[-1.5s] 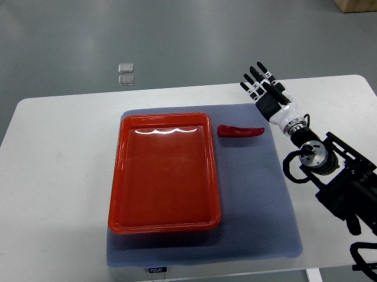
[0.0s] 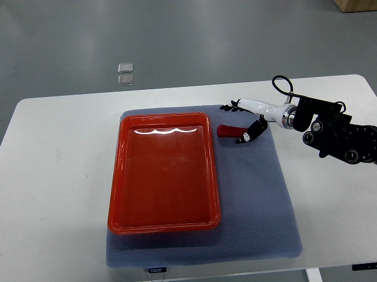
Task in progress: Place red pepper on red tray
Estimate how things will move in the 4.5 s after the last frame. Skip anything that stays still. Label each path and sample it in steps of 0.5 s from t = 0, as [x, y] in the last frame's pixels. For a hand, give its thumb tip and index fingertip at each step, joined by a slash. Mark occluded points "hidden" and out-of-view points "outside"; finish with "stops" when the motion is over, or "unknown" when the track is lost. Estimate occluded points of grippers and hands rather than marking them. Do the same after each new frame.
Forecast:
red pepper: [240, 132] [240, 132] [241, 132] [242, 126] [223, 113] [182, 123] [168, 144] [173, 149] stops
black and white robot hand: [237, 142]/[221, 108] [239, 142]/[225, 115] [240, 140]/[228, 122] [242, 133]/[232, 118] [225, 120]/[214, 106] [187, 130]/[174, 116] [172, 151]/[156, 134] [175, 158]/[151, 129] [166, 93]/[160, 50] [234, 78]/[233, 50]

